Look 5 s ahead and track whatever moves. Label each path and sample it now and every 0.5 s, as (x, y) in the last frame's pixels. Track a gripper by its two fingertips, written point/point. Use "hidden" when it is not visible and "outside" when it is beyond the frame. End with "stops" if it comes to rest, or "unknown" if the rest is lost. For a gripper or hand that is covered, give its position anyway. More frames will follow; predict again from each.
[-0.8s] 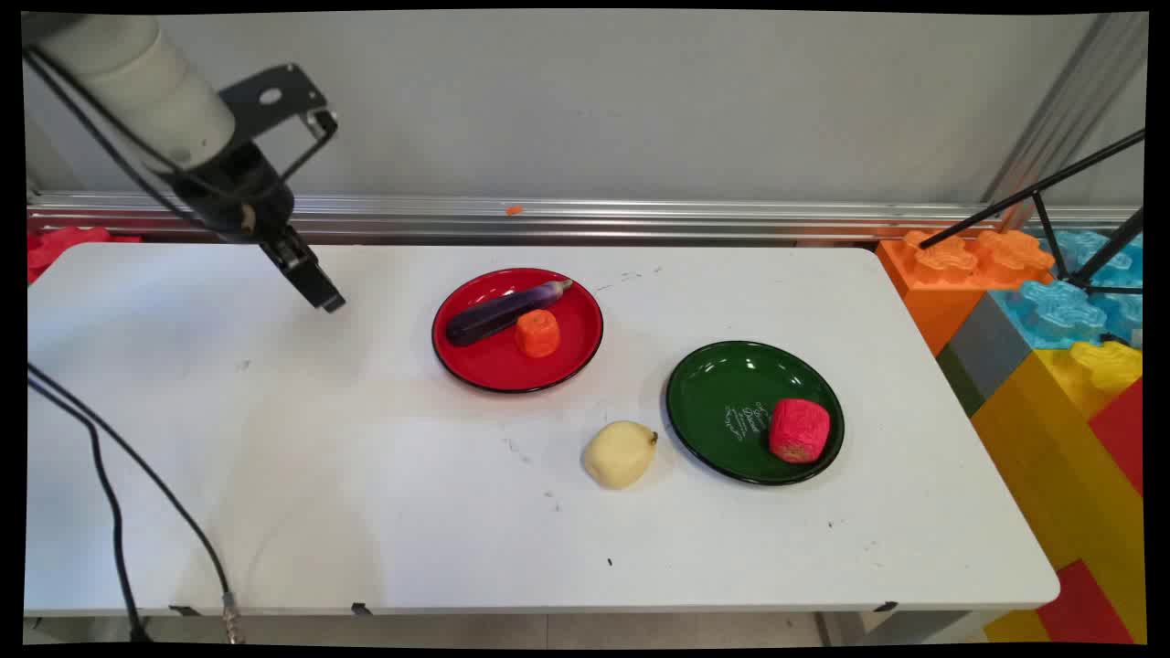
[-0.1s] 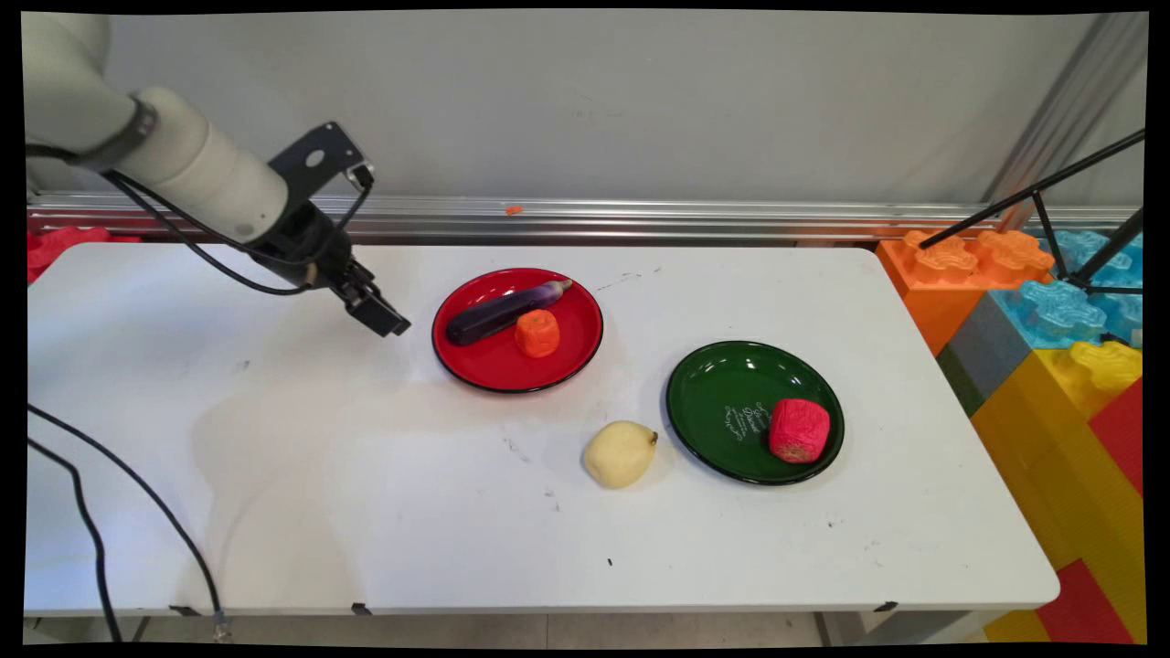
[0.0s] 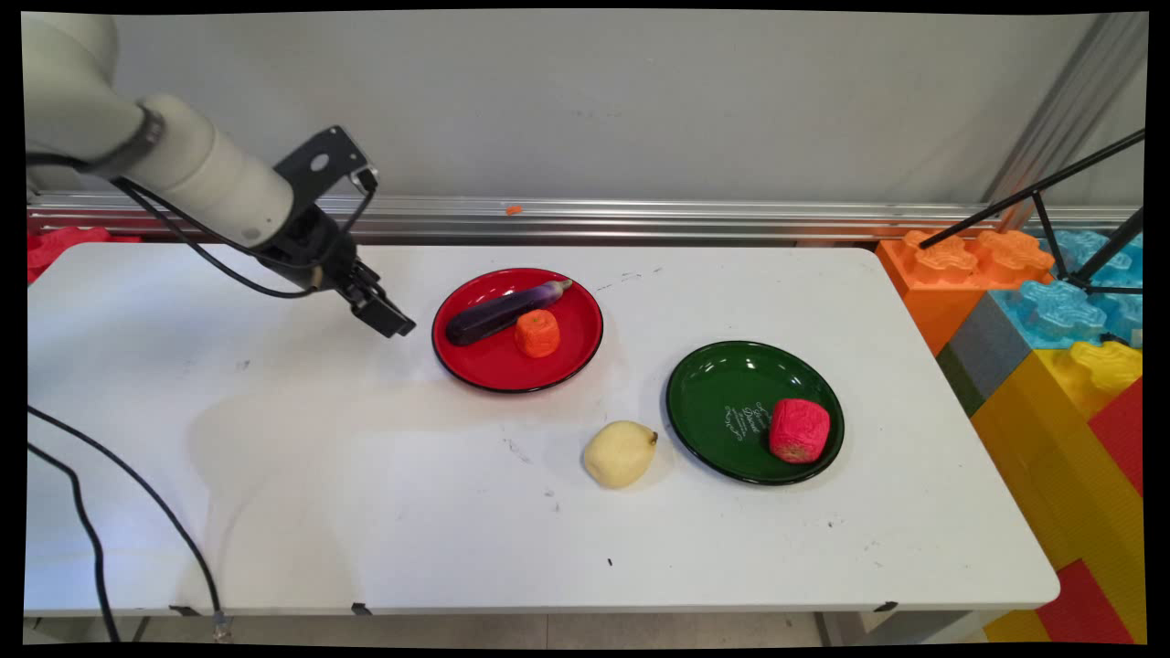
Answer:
purple eggplant: (505, 313) (505, 313) (505, 313) (505, 313) (505, 313) (506, 312) (521, 300) (537, 288) (547, 295) (531, 358) (493, 427)
black robot gripper: (389, 336)/(409, 331) (426, 342)/(442, 331) (459, 345)/(468, 327) (466, 342)/(472, 320) (474, 338)/(477, 313) (482, 334)/(482, 306) (494, 321)/(495, 294) (506, 308)/(509, 281) (512, 312)/(518, 285) (486, 367)/(502, 339) (442, 424)/(468, 397)

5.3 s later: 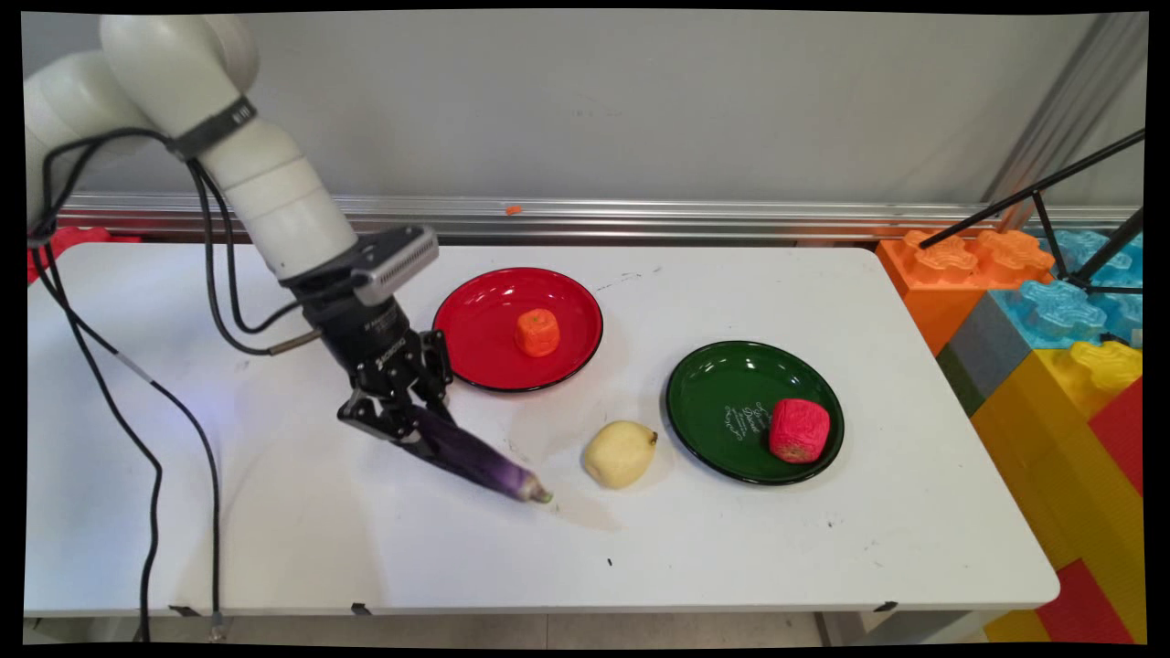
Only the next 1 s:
purple eggplant: (472, 459) (452, 481) (444, 489)
black robot gripper: (424, 451)/(452, 426) (407, 472)/(438, 444) (394, 476)/(441, 450)

